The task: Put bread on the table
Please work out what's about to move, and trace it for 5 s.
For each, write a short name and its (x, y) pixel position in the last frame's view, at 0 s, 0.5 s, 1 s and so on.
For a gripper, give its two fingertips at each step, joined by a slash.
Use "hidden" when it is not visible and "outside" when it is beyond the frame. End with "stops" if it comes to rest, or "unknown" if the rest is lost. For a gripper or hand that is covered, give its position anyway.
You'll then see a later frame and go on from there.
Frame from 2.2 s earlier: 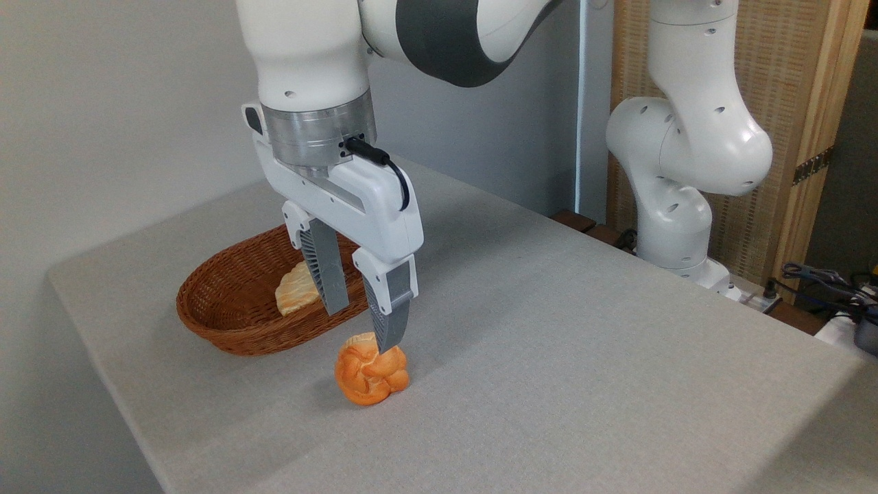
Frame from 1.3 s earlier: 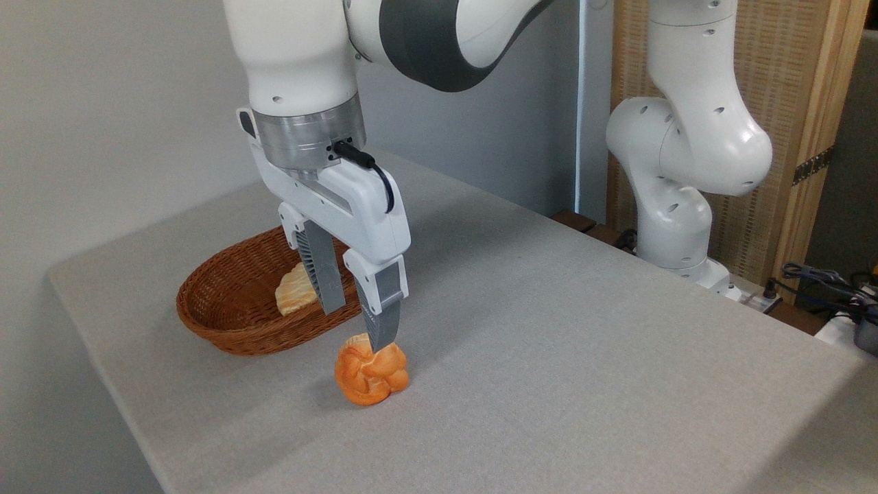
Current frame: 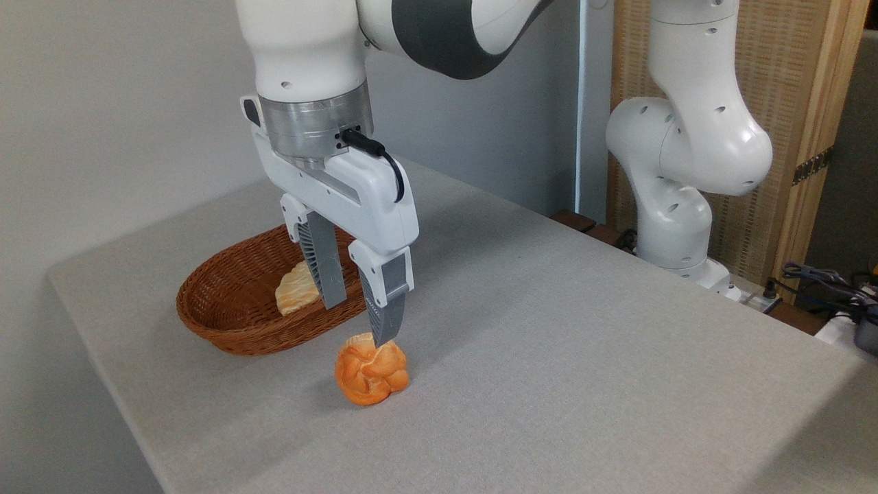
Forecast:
long braided bread: (305, 287) (305, 287) (305, 287) (305, 287) (304, 287) (303, 289) (293, 283) (278, 274) (276, 278) (274, 281) (270, 282)
robot gripper: (384, 344)/(336, 305) (373, 336)/(327, 297) (357, 309)/(316, 274) (340, 276)/(306, 247) (334, 270)/(305, 245) (340, 291)/(313, 270) (334, 295)/(306, 271) (321, 295)/(294, 269) (313, 292)/(291, 269) (306, 288)/(288, 269) (299, 285)/(283, 268)

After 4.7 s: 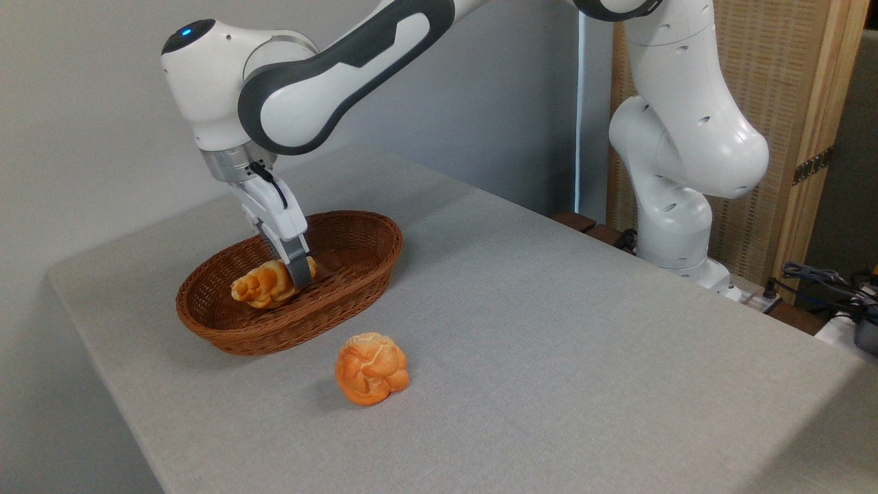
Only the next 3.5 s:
long braided bread: (273, 283) (268, 281) (240, 244) (288, 235) (343, 261) (391, 295) (409, 312) (407, 324)
robot gripper: (303, 287)/(287, 269) (296, 284)/(281, 268) (269, 246)/(258, 233) (320, 233)/(307, 221) (372, 256)/(357, 243) (411, 285)/(397, 273) (423, 295)/(406, 280) (418, 298)/(397, 278)

